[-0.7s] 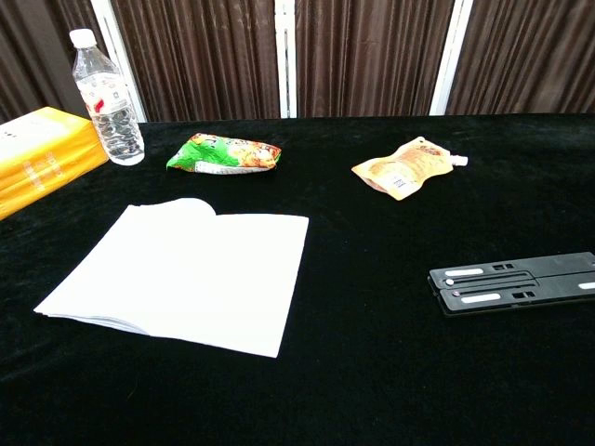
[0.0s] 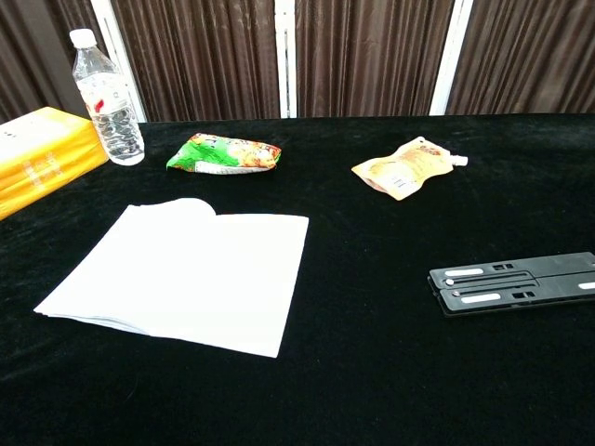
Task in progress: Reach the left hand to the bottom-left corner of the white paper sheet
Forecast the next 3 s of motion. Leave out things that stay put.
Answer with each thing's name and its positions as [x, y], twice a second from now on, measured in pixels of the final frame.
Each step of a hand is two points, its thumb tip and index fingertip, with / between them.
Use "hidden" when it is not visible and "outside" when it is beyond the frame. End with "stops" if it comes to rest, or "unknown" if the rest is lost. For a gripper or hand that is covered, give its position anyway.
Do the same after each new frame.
white paper booklet: [186, 273] [186, 273] [186, 273] [186, 273] [188, 272] [194, 266] [202, 251]
left robot hand: outside outside [22, 303]/[75, 196] [61, 316]/[113, 219] [73, 319]/[123, 231] [87, 295]/[136, 223] [105, 256]/[155, 184]

